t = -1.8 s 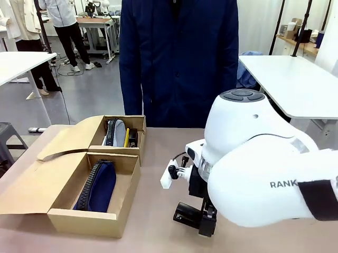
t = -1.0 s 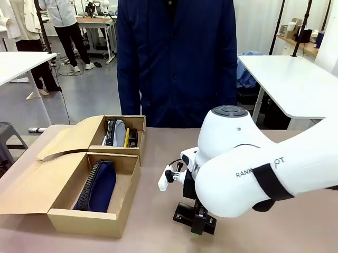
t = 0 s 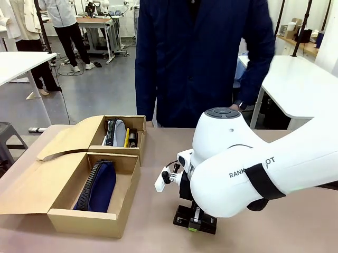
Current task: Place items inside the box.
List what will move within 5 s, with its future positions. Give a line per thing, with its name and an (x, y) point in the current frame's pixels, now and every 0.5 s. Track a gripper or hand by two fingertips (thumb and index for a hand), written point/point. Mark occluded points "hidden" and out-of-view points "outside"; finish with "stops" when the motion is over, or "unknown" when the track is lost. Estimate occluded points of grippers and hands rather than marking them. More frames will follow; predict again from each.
black stapler: (195, 220) (208, 214) (215, 196) (216, 187) (208, 189) (229, 177) (243, 170) (242, 176) (219, 191) (153, 191) (112, 188)
cardboard box with hinged lid: (96, 139) (96, 139) (97, 140) (107, 134) (117, 131) (117, 135) (118, 138) stops
hand on the left: (153, 131)/(149, 138) (129, 115)/(123, 122) (102, 105)/(102, 113) (99, 86)/(102, 98) (127, 88)/(118, 97) (140, 105)/(131, 107) (144, 115)/(136, 116) (145, 115)/(137, 120) (149, 128)/(145, 133) outside outside
hand on the right: (220, 116)/(219, 125) (137, 119)/(131, 129) (83, 124)/(79, 140) (86, 112)/(77, 132) (116, 112)/(105, 130) (133, 127)/(135, 139) (137, 139)/(140, 144) (147, 135)/(150, 141) (175, 118)/(177, 123) outside outside
robot's right gripper: (195, 220)/(193, 230) (202, 216)/(195, 224) (218, 194)/(205, 192) (220, 186)/(207, 181) (213, 189)/(200, 184) (231, 184)/(218, 179) (246, 172)/(234, 166) (245, 178)/(232, 172) (230, 197)/(217, 193) (153, 190)/(141, 184) (118, 189)/(105, 183)

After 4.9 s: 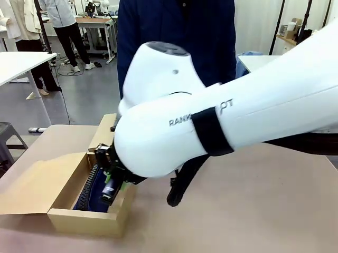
black stapler: (113, 187) (108, 190) (111, 198) (113, 200) stops
robot's left gripper: outside outside outside outside outside outside outside outside outside outside (7, 134)/(30, 146)
robot's right gripper: (123, 187)/(110, 182) (113, 189)/(101, 186) (122, 187)/(92, 179) (123, 185)/(94, 177) (143, 170)/(113, 159) (222, 168)/(197, 146) (285, 158)/(280, 130) (305, 150)/(314, 125) (299, 148)/(305, 123) stops

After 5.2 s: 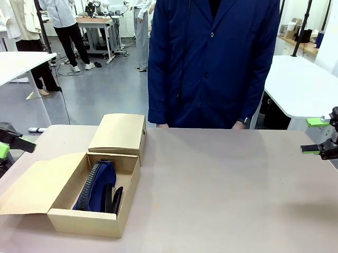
black stapler: (113, 200) (113, 200) (113, 200) (113, 200) (113, 200) (113, 200) (113, 200) (113, 200) (114, 201) (119, 203) (126, 204)
navy zippered pencil case: (97, 188) (97, 188) (97, 188) (97, 188) (97, 188) (97, 188) (97, 188) (97, 188) (97, 188) (102, 189) (108, 191)
robot's left gripper: (9, 154)/(36, 151) (15, 155)/(27, 130) (21, 148)/(22, 122) (22, 150)/(29, 125) (10, 164)/(21, 141) (10, 178)/(23, 157) (4, 188)/(22, 167) (4, 197)/(23, 176) (9, 198)/(30, 178) (11, 196)/(35, 176) (11, 182)/(36, 162)

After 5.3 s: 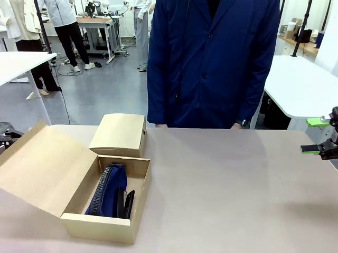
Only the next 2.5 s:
cardboard box with hinged lid: (79, 183) (93, 181) (100, 187) (106, 194) (107, 198) (107, 198)
hand on the left: (168, 134)/(163, 142) (170, 133)/(165, 141) (172, 133)/(168, 140) (175, 132)/(171, 140) (175, 132)/(170, 140) (172, 132)/(167, 139)
robot's left gripper: (6, 174)/(35, 153) (29, 194)/(59, 166) (74, 190)/(93, 163) (105, 181)/(114, 158) (109, 191)/(120, 168) (86, 176)/(94, 157)

